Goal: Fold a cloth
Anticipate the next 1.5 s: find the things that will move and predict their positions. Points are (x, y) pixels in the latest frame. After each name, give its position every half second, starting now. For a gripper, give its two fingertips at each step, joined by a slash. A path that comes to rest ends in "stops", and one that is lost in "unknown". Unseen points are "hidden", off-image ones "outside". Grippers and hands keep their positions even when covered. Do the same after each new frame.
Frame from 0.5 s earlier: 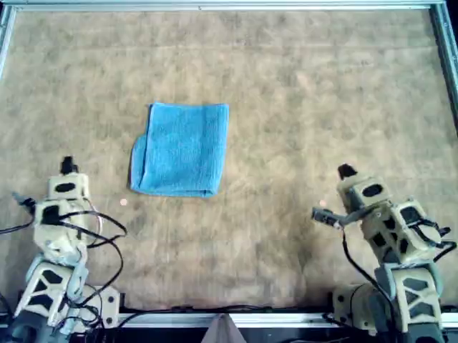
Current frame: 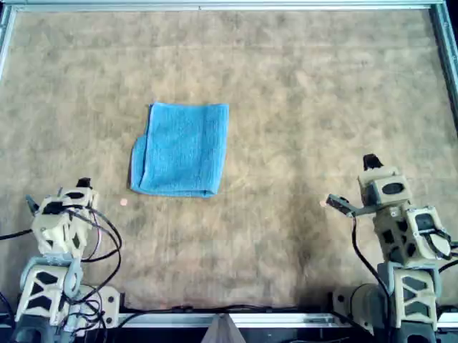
left gripper: (85, 179)/(88, 179) (87, 194)/(89, 194) (87, 216)/(90, 216) (88, 229)/(91, 229)
right gripper: (367, 156)/(371, 155) (352, 185)/(356, 183) (349, 199)/(352, 197) (346, 207)/(350, 205)

